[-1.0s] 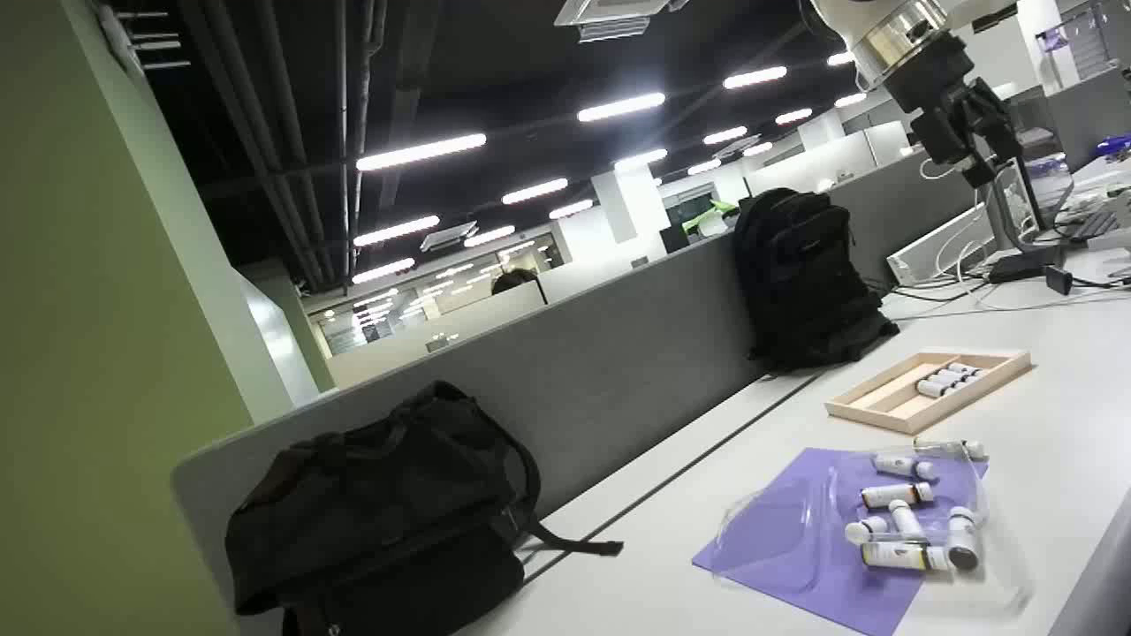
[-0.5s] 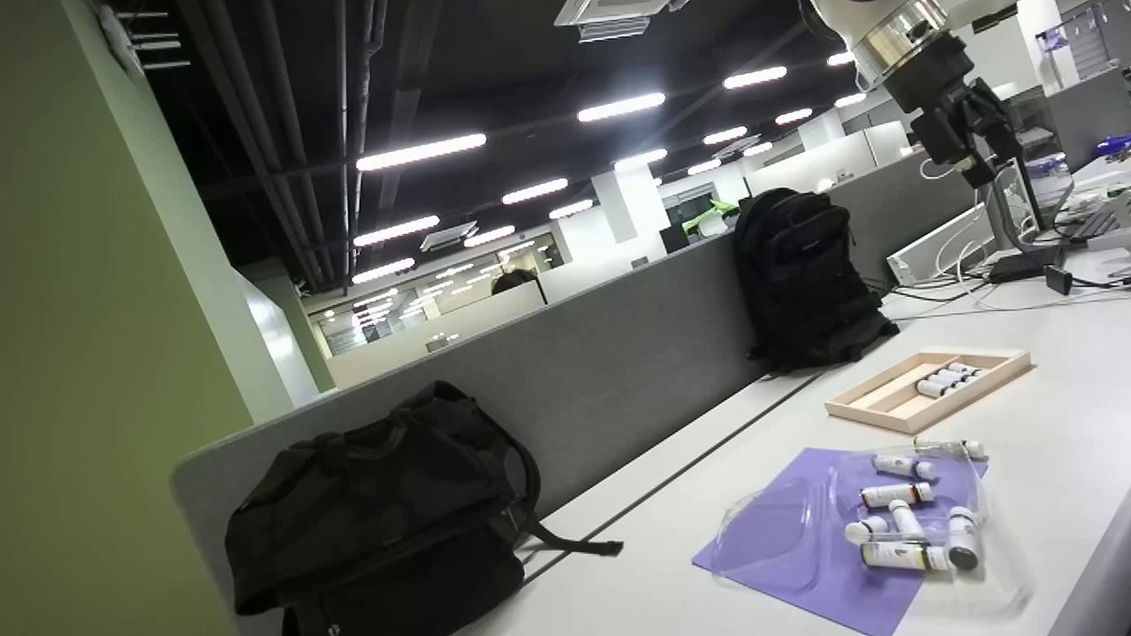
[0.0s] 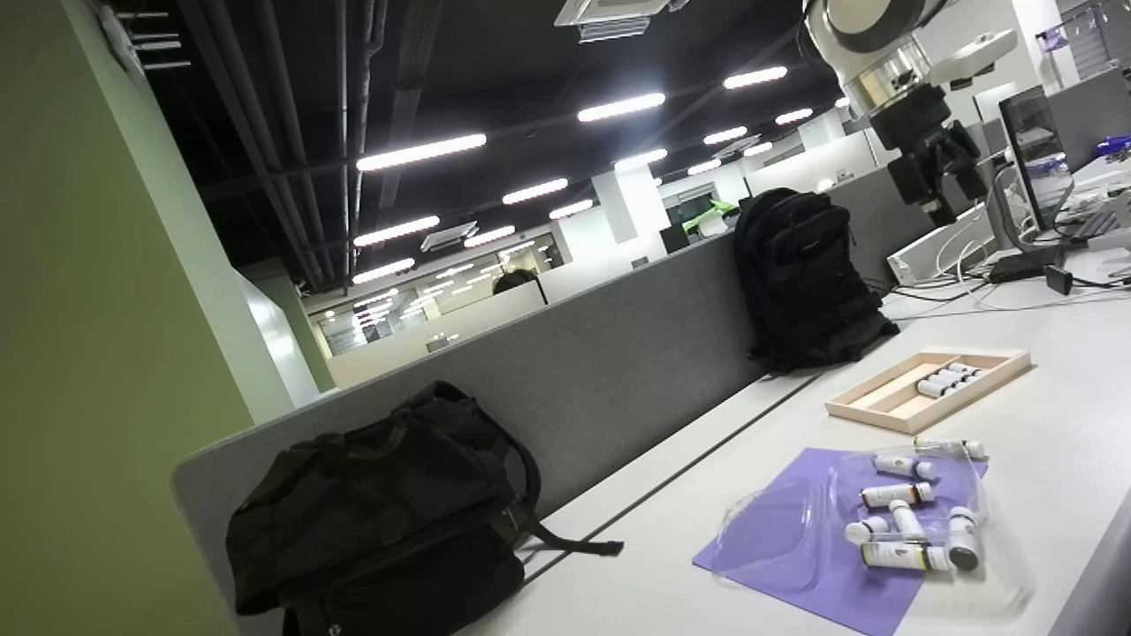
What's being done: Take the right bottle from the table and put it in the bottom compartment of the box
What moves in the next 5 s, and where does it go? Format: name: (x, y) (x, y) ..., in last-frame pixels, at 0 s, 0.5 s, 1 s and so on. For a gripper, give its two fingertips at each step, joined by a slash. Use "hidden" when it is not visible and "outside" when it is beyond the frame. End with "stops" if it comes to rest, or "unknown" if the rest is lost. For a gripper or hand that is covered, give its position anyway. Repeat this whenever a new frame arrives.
small white bottle: (949, 449) (949, 449) (949, 449) (949, 449) (949, 449) (949, 449) (938, 429) (918, 383) (914, 373) (910, 381) (901, 396)
gripper: (974, 197)/(947, 223) (964, 229)/(937, 255) (944, 240)/(913, 267) (930, 327)/(892, 352) (943, 412)/(904, 437) (949, 435)/(921, 454) (942, 429)/(927, 439) (917, 370)/(902, 378) (916, 371)/(902, 379) (903, 371)/(889, 379) (901, 390)/(887, 398)

